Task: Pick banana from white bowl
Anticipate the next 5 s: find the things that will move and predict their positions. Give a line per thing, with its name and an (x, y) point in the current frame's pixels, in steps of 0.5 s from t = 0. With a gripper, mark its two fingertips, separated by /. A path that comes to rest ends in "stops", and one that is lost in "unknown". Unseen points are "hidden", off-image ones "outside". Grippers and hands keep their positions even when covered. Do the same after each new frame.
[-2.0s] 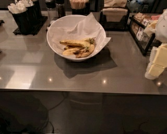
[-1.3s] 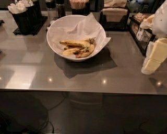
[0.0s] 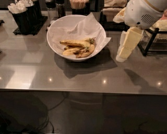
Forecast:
robot gripper: (120, 60)/(114, 20) (112, 57)/(107, 18) (109, 53)/(103, 16) (107, 50)/(100, 14) (105, 46)/(98, 11) (98, 45)/(91, 12) (88, 42)/(78, 11) (87, 41)/(78, 11) (83, 43)/(76, 16) (81, 44)/(75, 20) (78, 46)/(74, 23)

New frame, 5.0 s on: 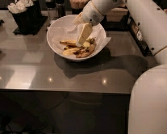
spotted yellow banana: (76, 44) (76, 44) (76, 44) (76, 44) (76, 44) (76, 44) (76, 44) (77, 44) (78, 44) (82, 42) (88, 43)
robot gripper: (78, 46)/(74, 23) (74, 46)/(70, 31) (73, 47)/(70, 34) (73, 48)/(71, 35) (73, 49)/(71, 36) (73, 49)/(71, 38) (73, 49)/(71, 39) (73, 46)/(72, 40) (74, 45)/(73, 39) (77, 42)/(75, 36) (82, 43)/(80, 37)

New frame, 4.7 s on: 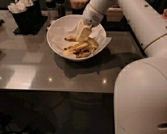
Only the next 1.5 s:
spotted yellow banana: (83, 41) (90, 44) (96, 47) (101, 49)
robot gripper: (78, 41)/(76, 35) (84, 44)/(82, 37) (90, 47)/(87, 40) (94, 48)/(91, 41)

